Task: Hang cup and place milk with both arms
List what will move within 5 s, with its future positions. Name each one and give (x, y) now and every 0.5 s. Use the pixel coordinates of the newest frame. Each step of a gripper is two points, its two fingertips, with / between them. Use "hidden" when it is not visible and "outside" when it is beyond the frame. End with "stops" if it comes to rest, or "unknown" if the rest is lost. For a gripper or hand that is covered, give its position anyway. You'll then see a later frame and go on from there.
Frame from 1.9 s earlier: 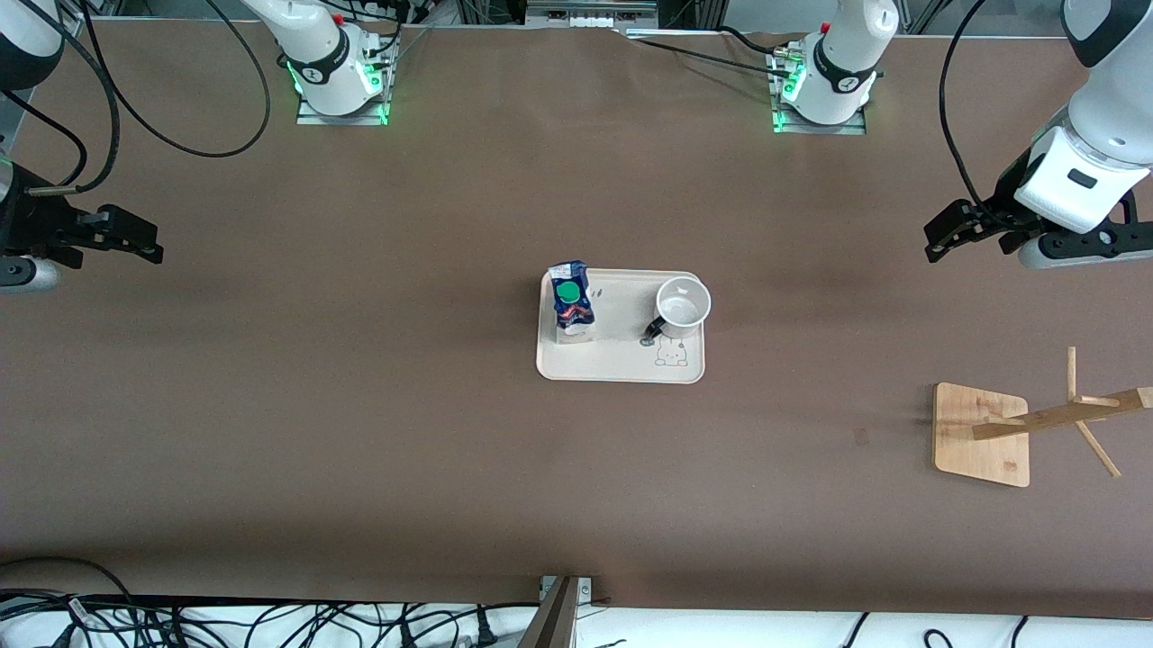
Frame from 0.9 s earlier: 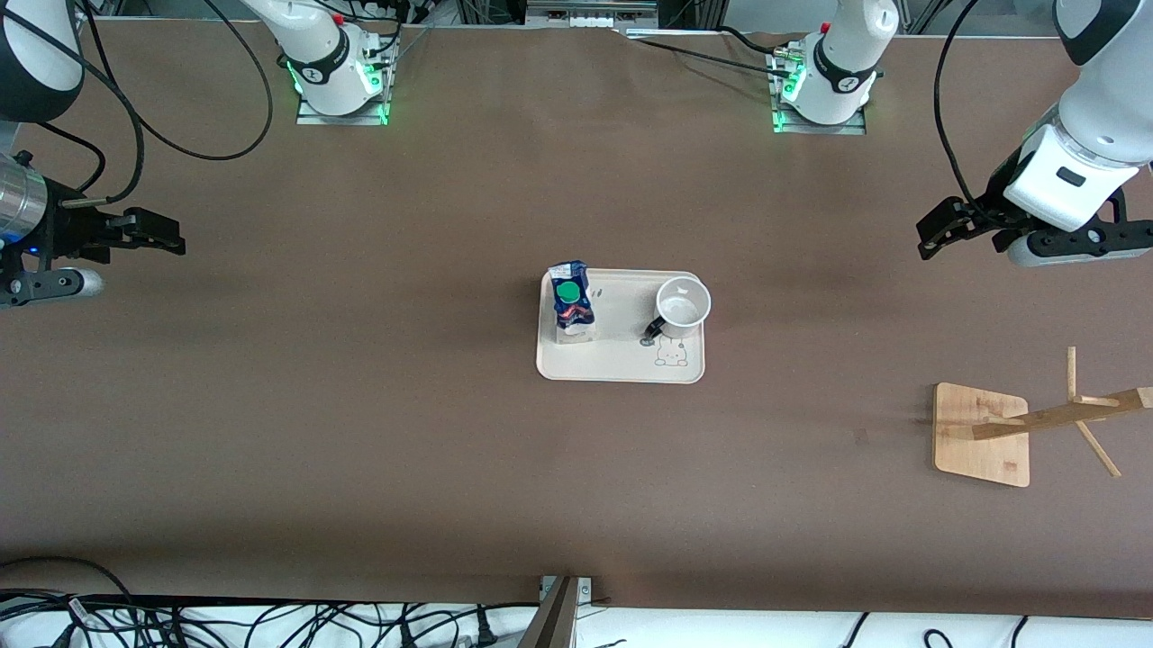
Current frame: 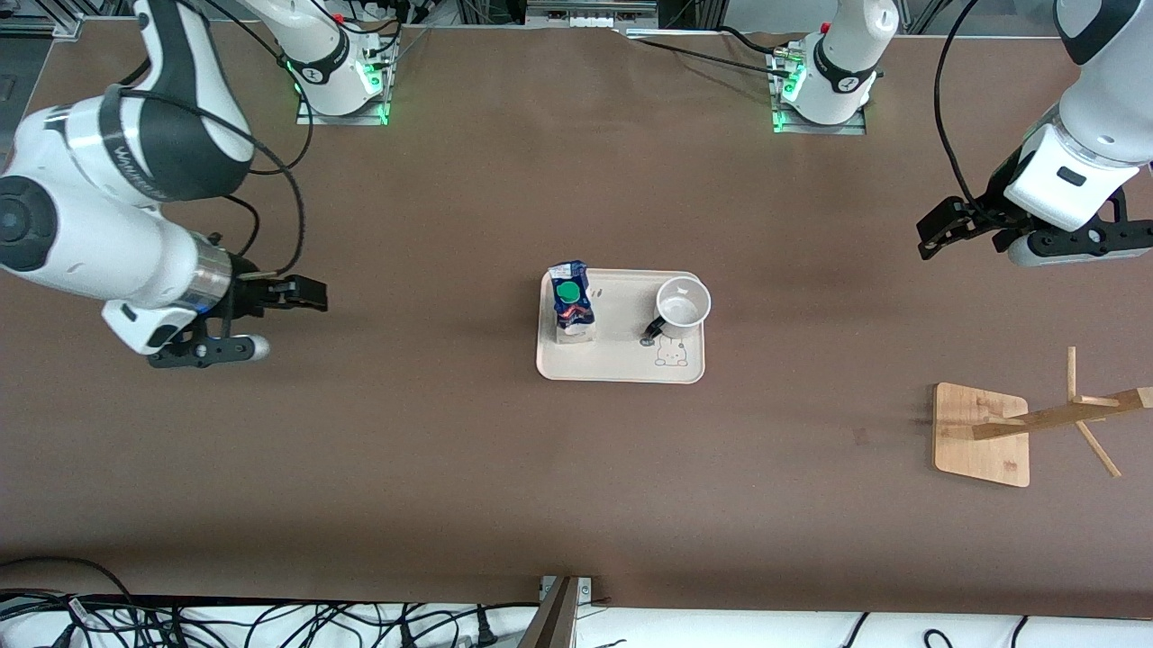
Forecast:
robot's right gripper: (260, 311)/(319, 305) (372, 301)/(430, 307) (435, 300)/(490, 311) (495, 293)/(546, 309) (530, 277)/(582, 292) (538, 289)/(589, 301) (542, 294)/(593, 305) (540, 298)/(592, 304) stops

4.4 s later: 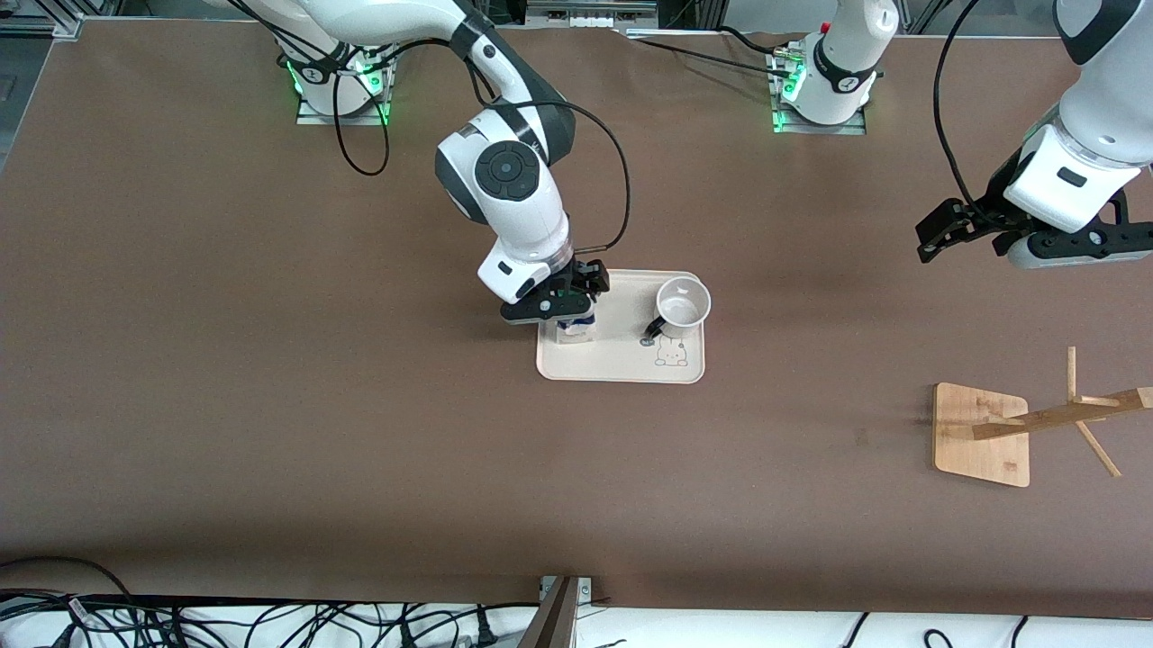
blue and white milk carton: (571, 301) (569, 302) (567, 303) (564, 303) (550, 297) (462, 283) (303, 266) (244, 265) (228, 270) (248, 284) (263, 296)
white smiley mug: (681, 308) (681, 308) (681, 308) (681, 308) (681, 308) (681, 308) (681, 308) (681, 308) (681, 308) (681, 308) (716, 327)
robot's left gripper: (924, 255)/(993, 249) (925, 255)/(994, 249) (925, 255)/(994, 249) (925, 255)/(994, 249) (902, 253)/(972, 250) (865, 278)/(932, 278) (793, 282)/(854, 288) (667, 266)/(716, 285) (635, 261)/(678, 282) (646, 279)/(675, 296) (684, 314)/(687, 316)
robot's right gripper: (539, 304)/(591, 299) (538, 306)/(590, 299) (549, 307)/(580, 302) (554, 307)/(574, 304) (545, 303)/(566, 300) (471, 260)/(496, 259) (259, 257)/(288, 258) (167, 254)/(192, 252) (194, 270)/(218, 269) (220, 285)/(241, 285) (237, 294)/(259, 293)

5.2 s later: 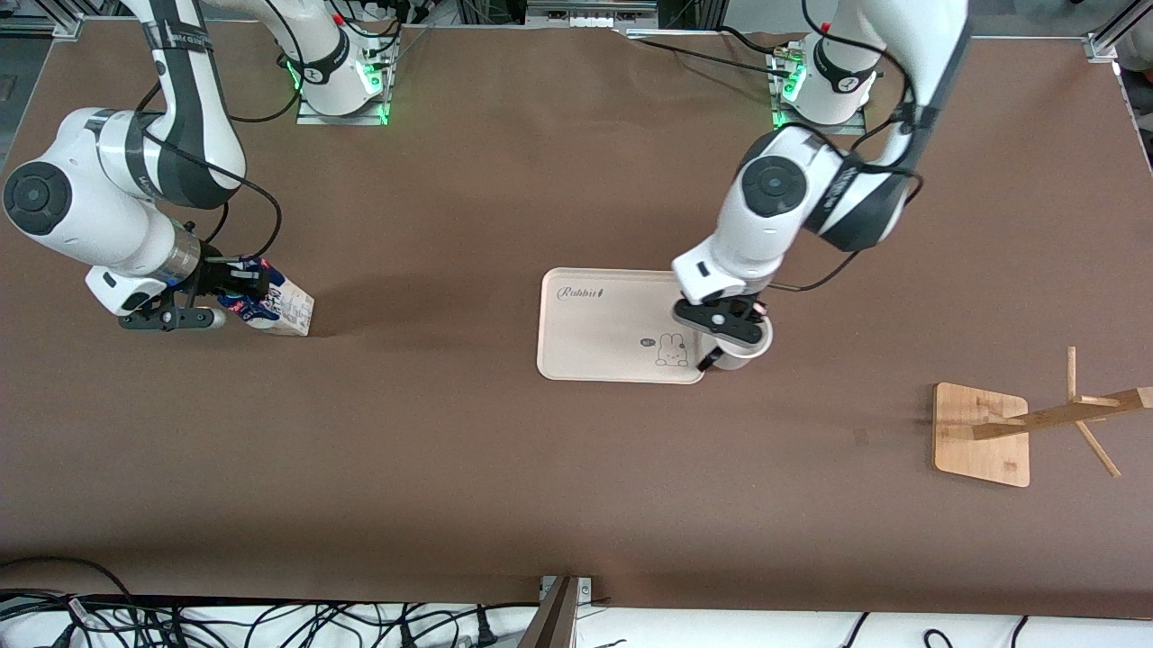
white smiley mug: (739, 338) (905, 350) (990, 323) (1033, 328) (1047, 342) (1062, 356) (1070, 368) (1080, 373) (1077, 385) (1066, 405) (1056, 413)
robot's left gripper: (711, 321)/(715, 323) (890, 335)/(895, 335) (974, 310)/(978, 310) (1015, 314)/(1020, 313) (1034, 329)/(1039, 329) (1043, 342)/(1048, 342) (1047, 359)/(1052, 358) (1064, 360)/(1069, 360) (1060, 362)/(1072, 361) (1046, 361)/(1103, 359) (922, 297)/(992, 304)
robot's right gripper: (241, 295)/(261, 295) (244, 299)/(265, 299) (248, 301)/(269, 301) (239, 300)/(287, 299) (232, 299)/(285, 296) (161, 269)/(222, 263) (60, 253)/(139, 250) (78, 257)/(164, 253) (64, 242)/(142, 240) (64, 245)/(140, 240) (85, 244)/(154, 251)

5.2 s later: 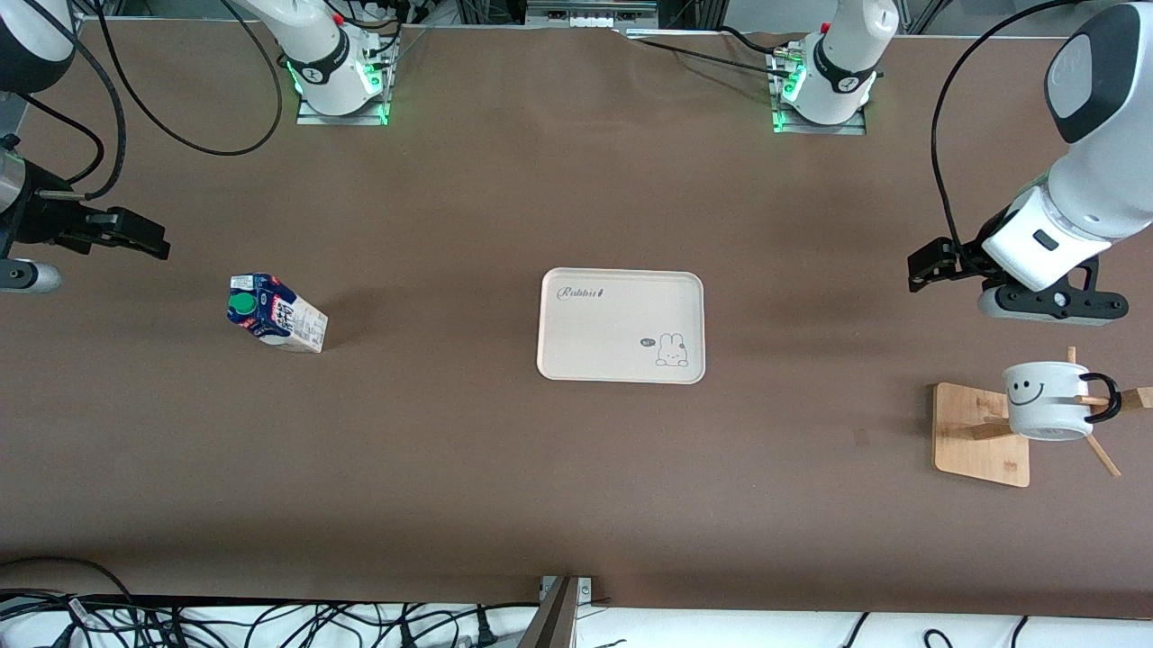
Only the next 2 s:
robot's left gripper: (914, 285)/(981, 290) (934, 271)/(1002, 274) (943, 262)/(1013, 266) (962, 262)/(1034, 264) (951, 263)/(1024, 267)

